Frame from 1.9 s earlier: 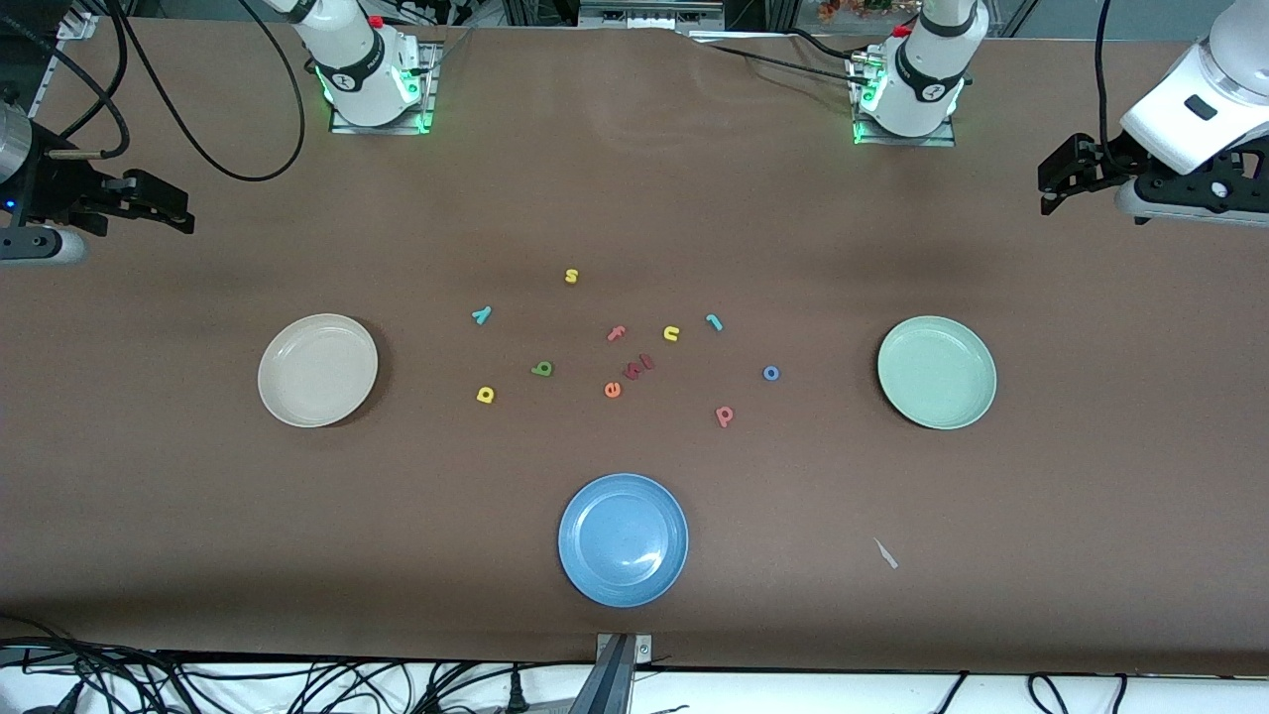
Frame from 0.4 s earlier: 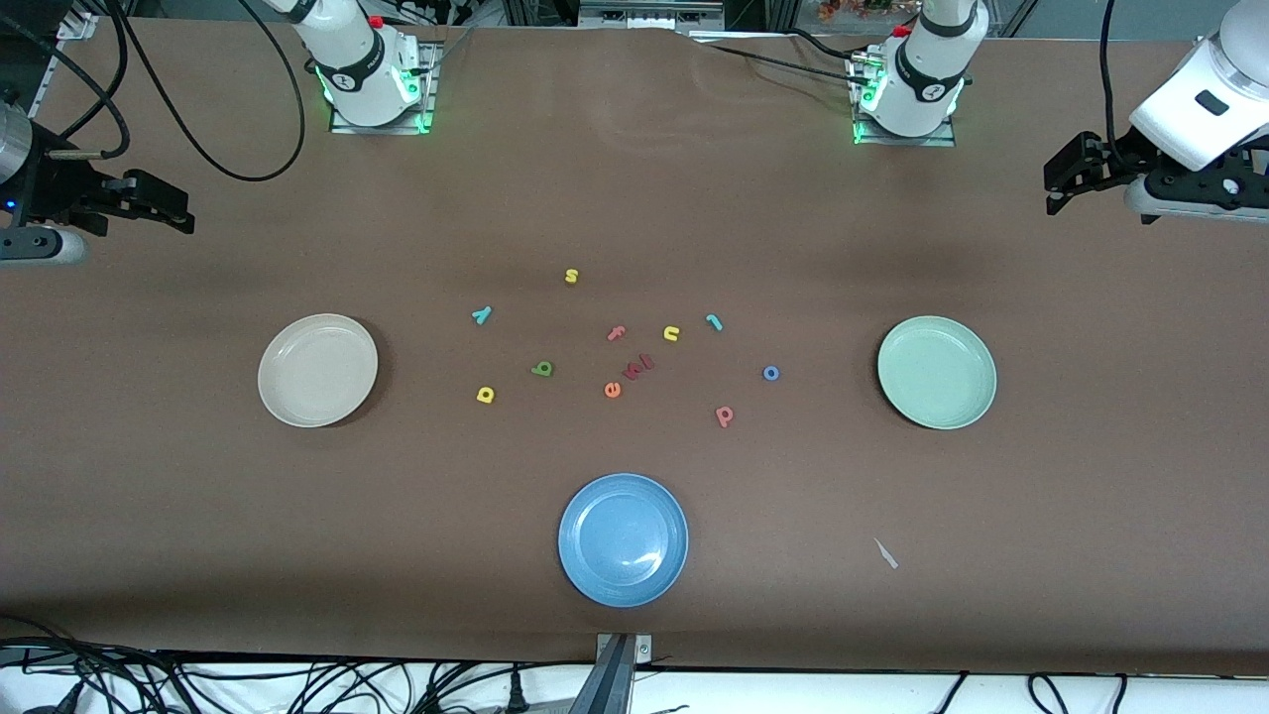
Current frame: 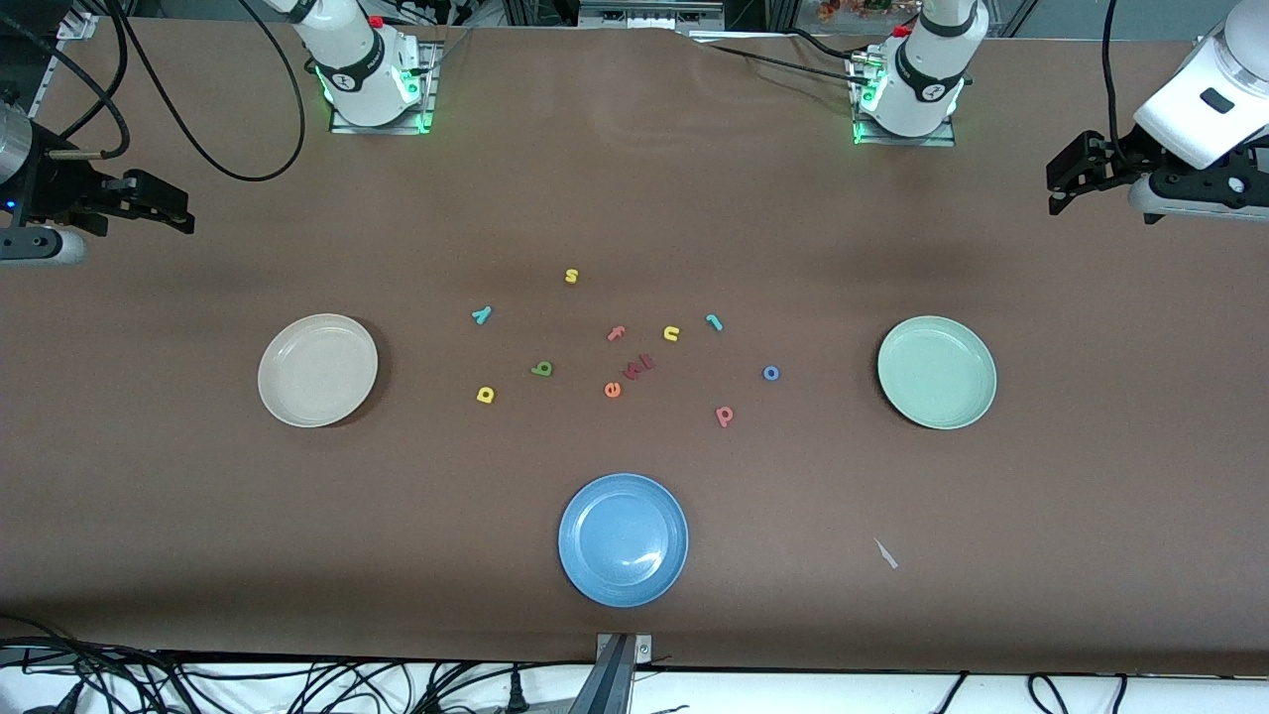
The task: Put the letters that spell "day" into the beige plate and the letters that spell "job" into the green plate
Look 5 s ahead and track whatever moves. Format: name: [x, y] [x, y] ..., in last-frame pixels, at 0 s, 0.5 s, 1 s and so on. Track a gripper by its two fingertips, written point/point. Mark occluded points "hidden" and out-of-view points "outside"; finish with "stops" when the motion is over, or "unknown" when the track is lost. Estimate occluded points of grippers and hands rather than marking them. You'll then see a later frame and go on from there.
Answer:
robot's left gripper: [1054, 208]/[1142, 216] [1079, 196]/[1172, 203] [1090, 194]/[1184, 200] [1115, 192]/[1212, 195] [1122, 179]/[1220, 182] [1123, 178]/[1221, 181] [1142, 178]/[1241, 179] [1183, 142]/outside [1175, 147]/outside [1164, 165]/[1265, 164] [1157, 173]/[1255, 173]

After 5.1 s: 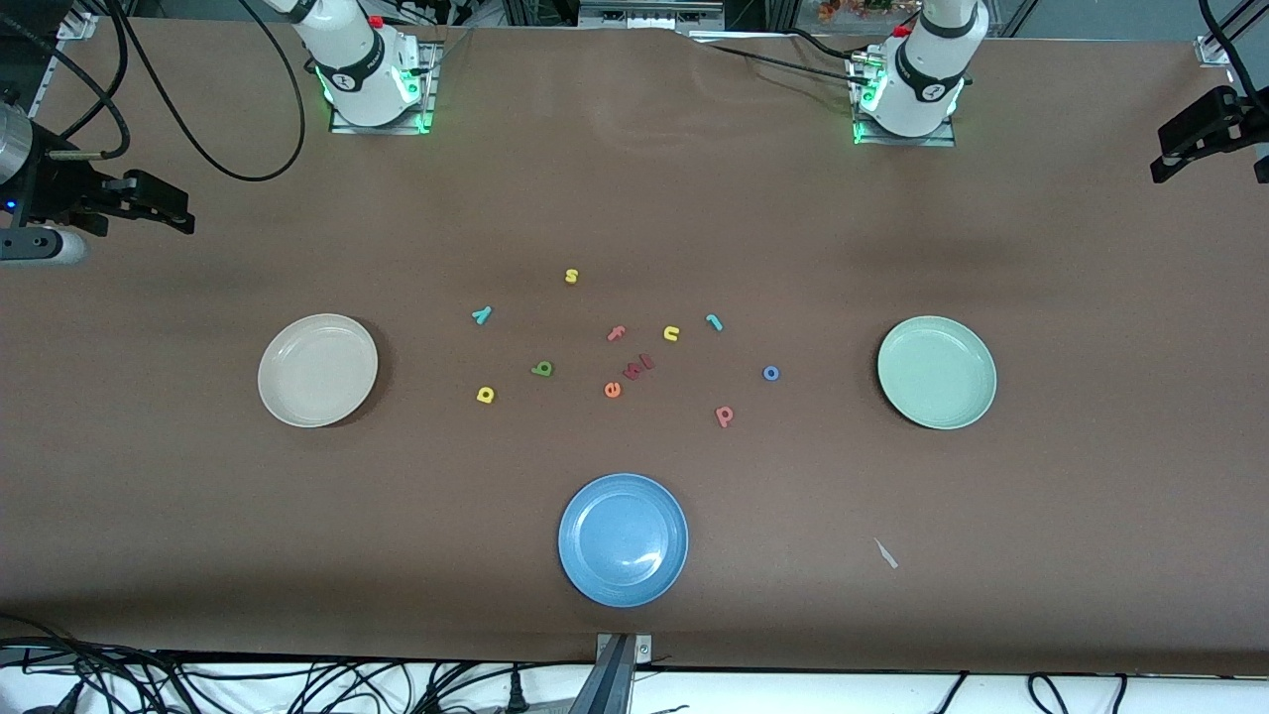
robot's left gripper: [1156, 174]/[1254, 174] [1187, 172]/outside [1249, 166]/outside [1245, 176]/outside [1219, 203]/outside [1153, 243]/[1234, 244] [1079, 255]/[1159, 264] [1036, 254]/[1112, 266] [948, 292]/[1019, 297] [843, 368]/[906, 361] [776, 383]/[826, 374]

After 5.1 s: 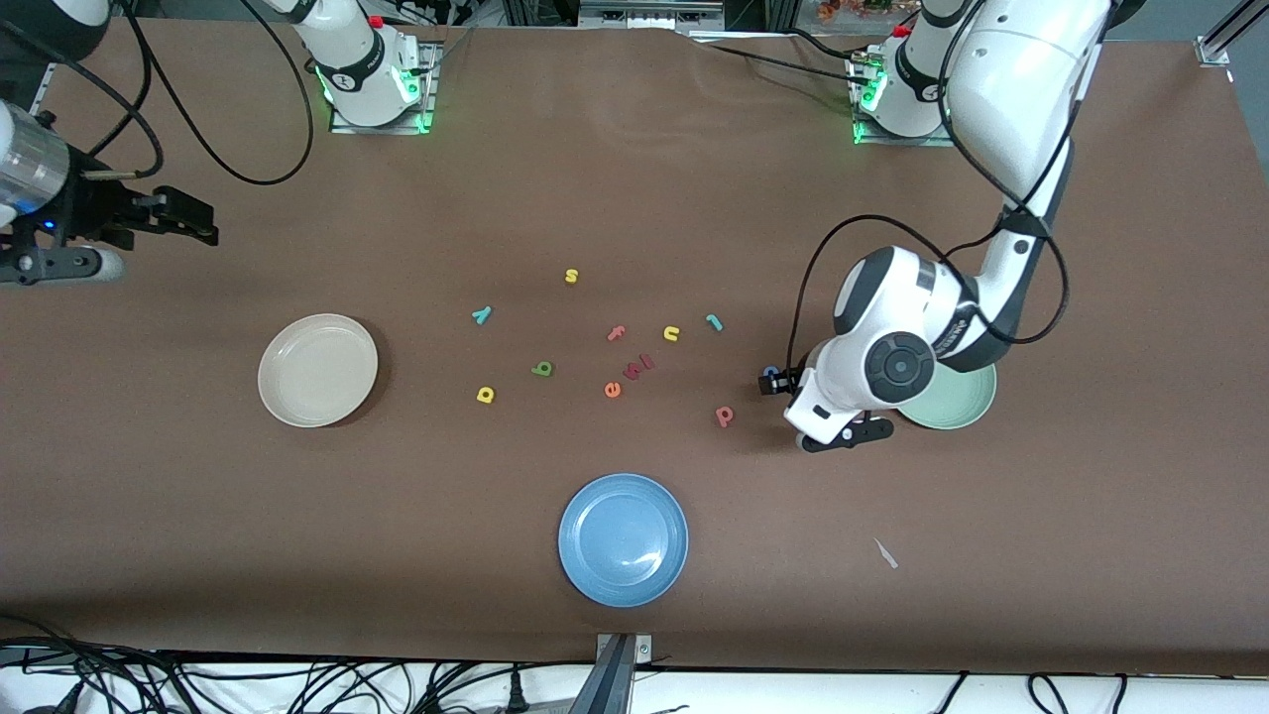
blue letter o: [769, 373] hidden hidden hidden [787, 371] hidden hidden hidden hidden [910, 383] [910, 383]
robot's left gripper: [772, 382]/[822, 373] [755, 379]/[797, 368] [756, 371]/[783, 365] [762, 371]/[775, 368] [823, 378]/[838, 376] [925, 389]/[940, 388] [916, 373]/[930, 373] [898, 373]/[935, 374] [842, 383]/[898, 385] [764, 389]/[816, 385] [711, 412]/[753, 401]
robot's right gripper: [137, 243]/[213, 239] [198, 270]/[272, 260] [269, 304]/[339, 289] [347, 347]/[404, 334] [404, 384]/[458, 371] [440, 393]/[492, 383] [448, 400]/[498, 391] [463, 401]/[508, 392] [467, 401]/[504, 394] [472, 402]/[497, 397] [476, 402]/[492, 398]

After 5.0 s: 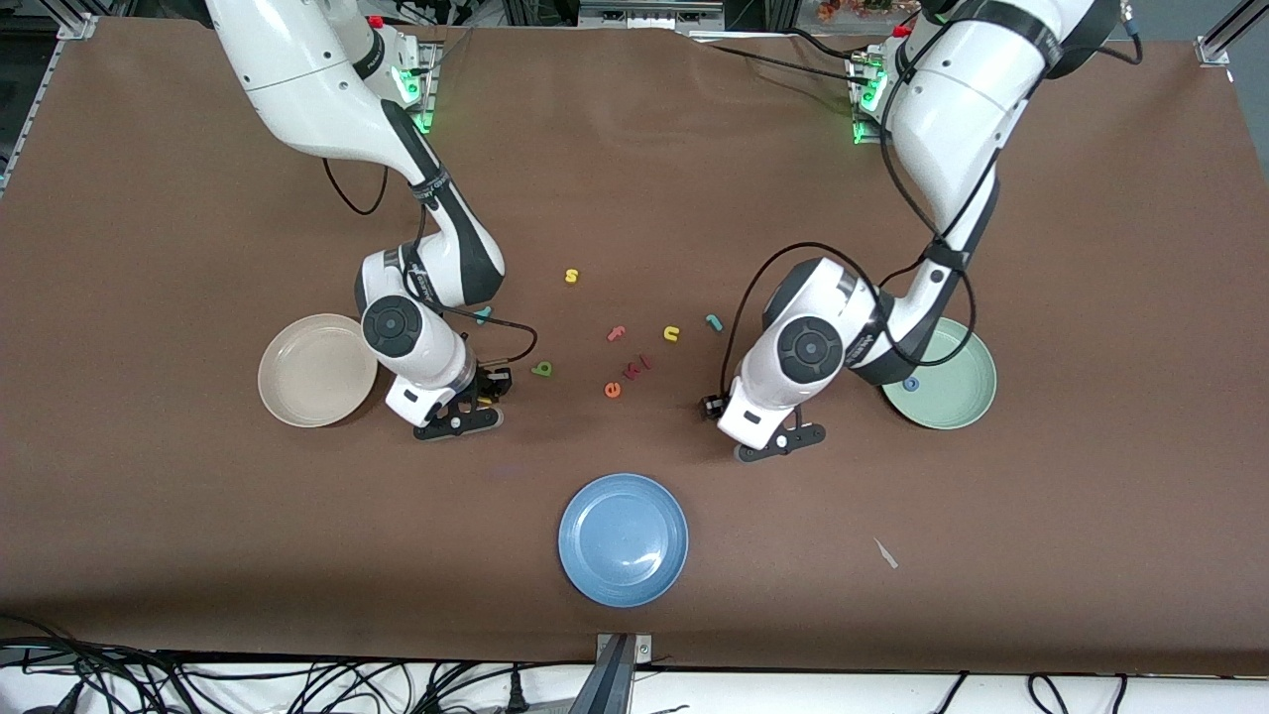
yellow letter d: [484, 395] [478, 394] [438, 383] [376, 365] [338, 373] [309, 379] stops
robot's left gripper: [712, 412]/[754, 400] [707, 419]/[739, 409] [713, 417]/[736, 411] [726, 423]/[739, 419] [799, 411]/[814, 407] [900, 405]/[916, 404] [940, 364]/[956, 363] [932, 344]/[947, 343] [921, 339]/[944, 338] [897, 346]/[952, 343] [792, 323]/[844, 307]
robot's right gripper: [476, 402]/[492, 398] [475, 403]/[491, 399] [426, 397]/[443, 393] [354, 381]/[371, 374] [306, 368]/[325, 360] [297, 370]/[347, 354] [354, 353]/[406, 357] [391, 332]/[438, 347] [425, 307]/[468, 328] [454, 298]/[493, 323] [457, 299]/[494, 325]

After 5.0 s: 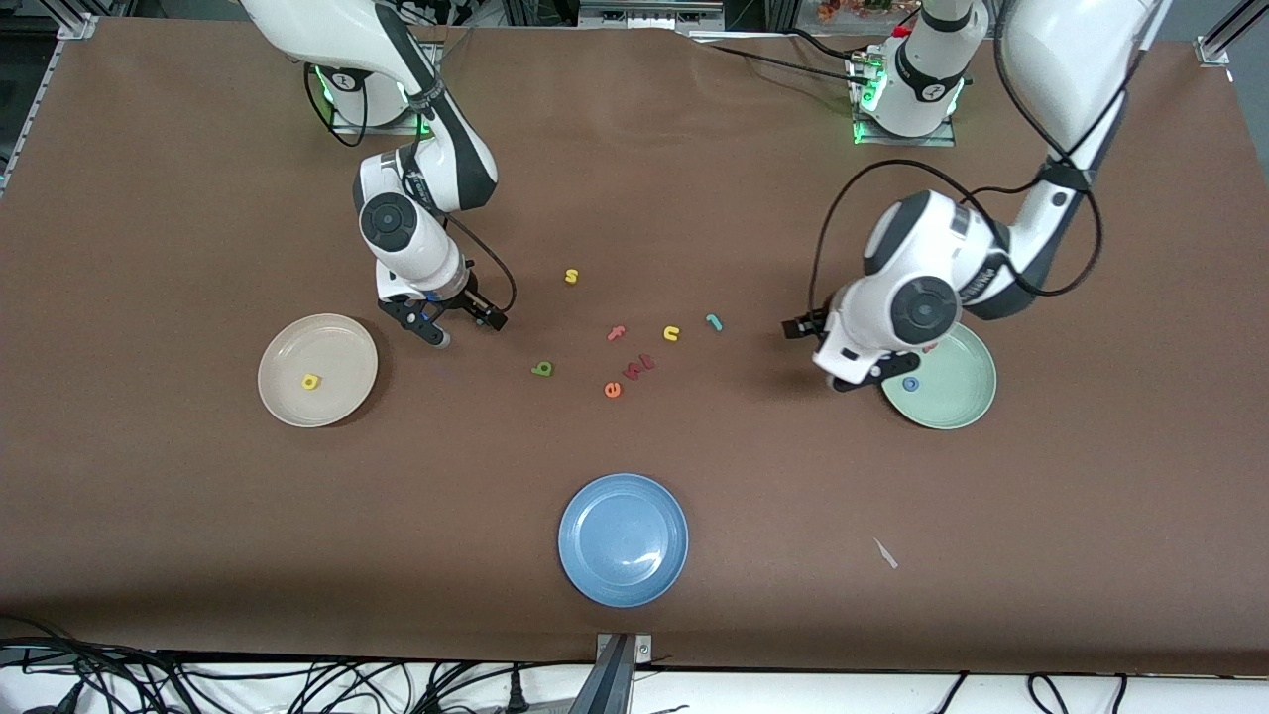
teal letter y: [482, 315] [482, 315] [482, 315] [482, 315] [454, 321] [395, 333] [339, 345] [331, 355] hidden [331, 359] [331, 359]
teal letter j: [714, 321] hidden hidden hidden hidden hidden hidden hidden [942, 377] stops
robot's left gripper: [794, 323]/[846, 307] [709, 314]/[756, 293] [689, 325]/[726, 302] [698, 329]/[730, 311] [705, 325]/[716, 319] [728, 329]/[732, 327] [826, 357]/[831, 355] [921, 381]/[926, 380] [953, 377]/[958, 376] [938, 380]/[964, 377] [949, 396]/[1006, 391]
robot's right gripper: [457, 299]/[494, 325] [464, 301]/[495, 322] [473, 307]/[489, 318] [478, 311]/[484, 315] [478, 312]/[484, 316] [398, 326]/[405, 327] [328, 340]/[336, 339] [312, 346]/[344, 338] [317, 351]/[371, 336] [403, 346]/[451, 316] [464, 360]/[503, 320]

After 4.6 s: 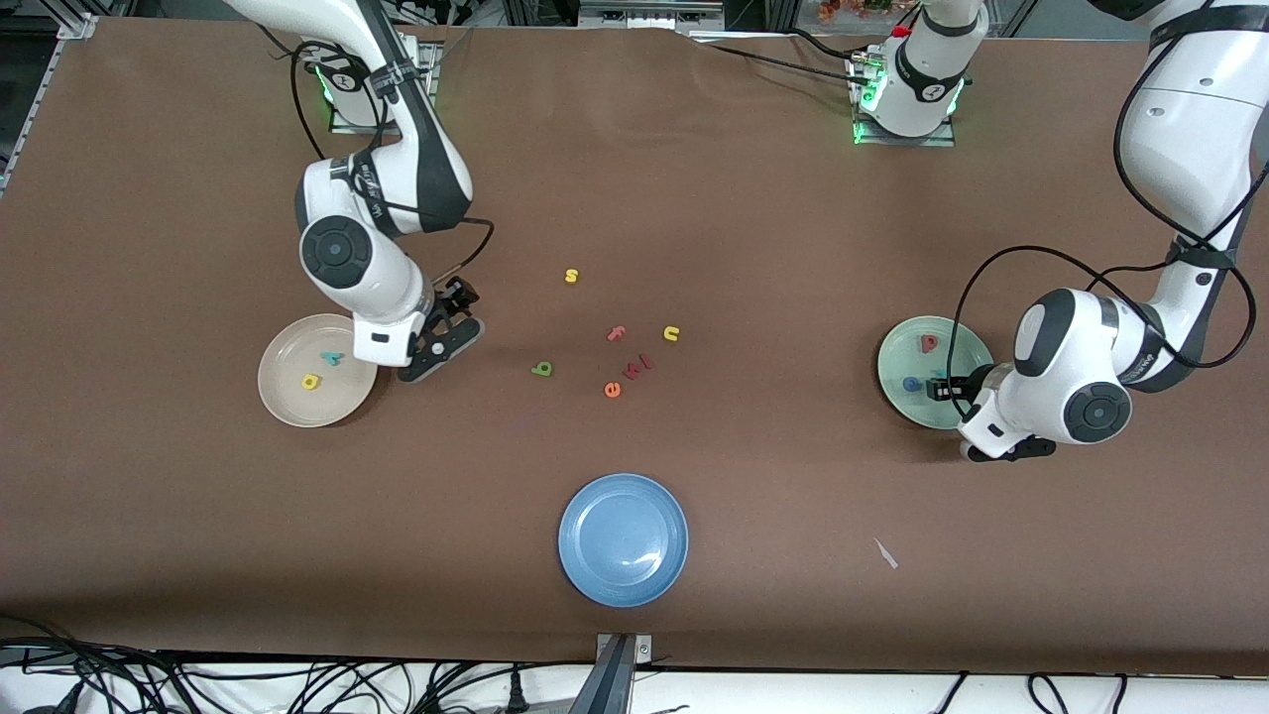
robot's left gripper: [936, 383]/[971, 380] [955, 398]/[1014, 392] [961, 398]/[1027, 395] [909, 374]/[980, 382] [958, 356]/[1036, 365] [1025, 320]/[1107, 329] [1058, 292]/[1140, 296] [1065, 292]/[1146, 296] [1077, 298]/[1157, 300] [1098, 283]/[1180, 283] [1106, 266]/[1190, 266]
robot's right gripper: [416, 347]/[463, 314] [477, 367]/[513, 326] [506, 388]/[532, 344] [520, 393]/[542, 351] [527, 390]/[544, 359] [533, 386]/[544, 365] [539, 380]/[545, 368] [539, 381]/[545, 368] [504, 380]/[512, 367] [394, 383]/[405, 371] [323, 377]/[336, 366]

